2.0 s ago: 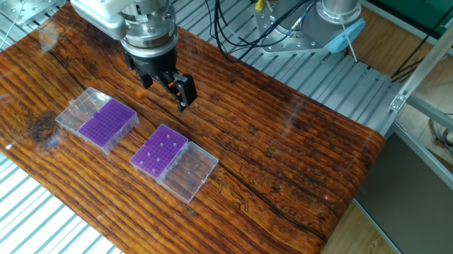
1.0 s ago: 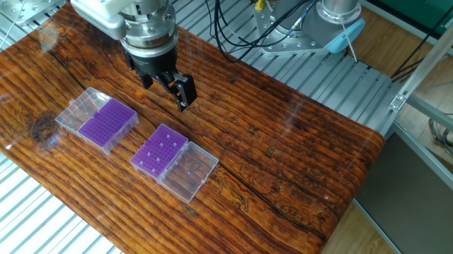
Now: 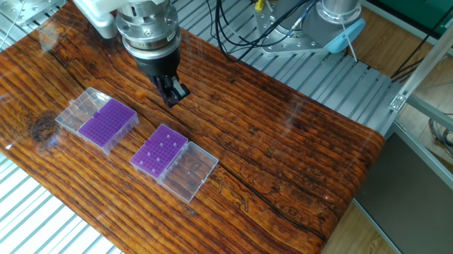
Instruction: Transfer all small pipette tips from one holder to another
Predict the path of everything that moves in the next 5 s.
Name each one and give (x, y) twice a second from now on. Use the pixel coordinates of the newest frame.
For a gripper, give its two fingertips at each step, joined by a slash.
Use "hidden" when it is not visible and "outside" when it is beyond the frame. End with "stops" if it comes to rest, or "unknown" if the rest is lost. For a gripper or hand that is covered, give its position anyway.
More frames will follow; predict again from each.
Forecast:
gripper: (171, 99)/(171, 99) (172, 100)/(171, 99) (172, 100)/(171, 100) (176, 104)/(167, 95) (183, 102)/(167, 87) (184, 101)/(166, 86) (187, 100)/(166, 83) (190, 100)/(168, 83) (189, 100)/(167, 84) (182, 107)/(164, 94) (175, 111)/(160, 100)

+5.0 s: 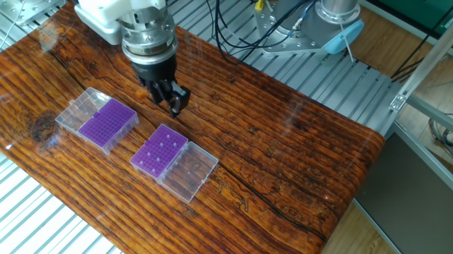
gripper: (176, 111)/(160, 100) (170, 118)/(155, 107) (165, 126)/(151, 116) (162, 132)/(150, 124) (163, 137)/(152, 129) (163, 139)/(152, 132) (163, 140)/(152, 133) (163, 140)/(153, 133) (164, 137)/(154, 130) (169, 134)/(159, 127) (169, 128)/(160, 120)

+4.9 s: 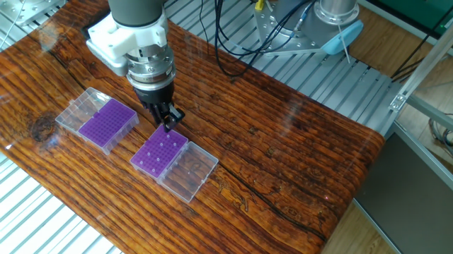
gripper: (169, 129)/(160, 121) (168, 128)/(159, 120) (166, 132)/(158, 124) (168, 138)/(160, 130) (170, 139)/(161, 131) (172, 138)/(164, 131) stops

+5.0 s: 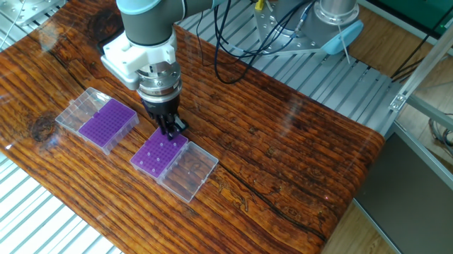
gripper: (173, 138)/(166, 132) (172, 139)/(165, 133) (171, 139)/(166, 134) (171, 139)/(165, 134) (171, 139)/(165, 134) (170, 139)/(165, 135) (169, 139)/(165, 136) (168, 140)/(165, 137) (165, 139)/(165, 138) stops

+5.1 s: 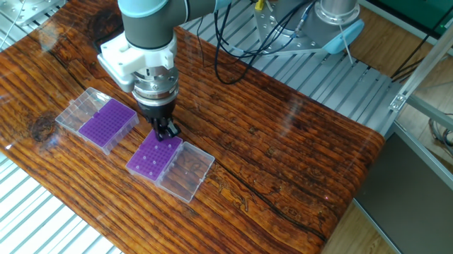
small clear pipette tip: hidden hidden (158, 139) (156, 138) (154, 137) (151, 135) (149, 131) (144, 124) (143, 123) (146, 121) (139, 119)
gripper: (161, 138)/(161, 137) (161, 137)/(160, 136) (159, 135)/(159, 135) (157, 133)/(157, 132) (155, 132)/(155, 131) (153, 130)/(153, 129) (147, 124)/(147, 123) (144, 119)/(144, 119) (145, 119)/(145, 118) (146, 115)/(146, 115) (141, 111)/(141, 111)

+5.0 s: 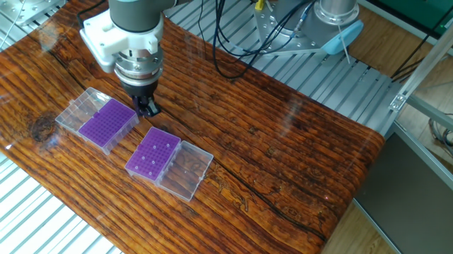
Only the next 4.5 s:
small clear pipette tip: (139, 119) (139, 119) (139, 116) (134, 112) (126, 107) (124, 106) (123, 106) (125, 107) (124, 107) (120, 106)
gripper: (142, 112)/(142, 112) (140, 111)/(140, 111) (141, 111)/(141, 111) (136, 107)/(136, 107) (128, 103)/(128, 103) (125, 102)/(125, 101) (125, 102)/(125, 102) (127, 103)/(127, 103) (125, 103)/(125, 103) (123, 101)/(122, 101)

